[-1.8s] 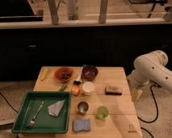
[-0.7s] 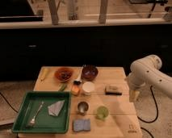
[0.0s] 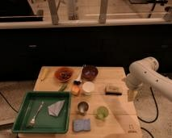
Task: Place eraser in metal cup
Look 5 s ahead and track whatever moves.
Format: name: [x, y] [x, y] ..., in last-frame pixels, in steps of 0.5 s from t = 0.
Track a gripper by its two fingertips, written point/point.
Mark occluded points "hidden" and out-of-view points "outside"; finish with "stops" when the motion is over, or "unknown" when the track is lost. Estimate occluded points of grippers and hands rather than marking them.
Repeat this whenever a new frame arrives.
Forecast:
robot's right gripper: [128, 98]/[121, 81] [126, 98]/[120, 81] [125, 98]/[118, 82] [122, 98]/[115, 82] [119, 98]/[113, 83] [118, 98]/[111, 83] stops

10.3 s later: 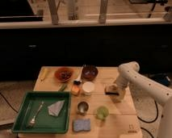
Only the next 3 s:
robot's right gripper: [119, 97]/[113, 83] [119, 97]/[113, 83] [118, 97]/[112, 83] [115, 94]/[111, 86] [112, 91]/[112, 90] [114, 89]/[114, 88] [115, 88]/[115, 87]

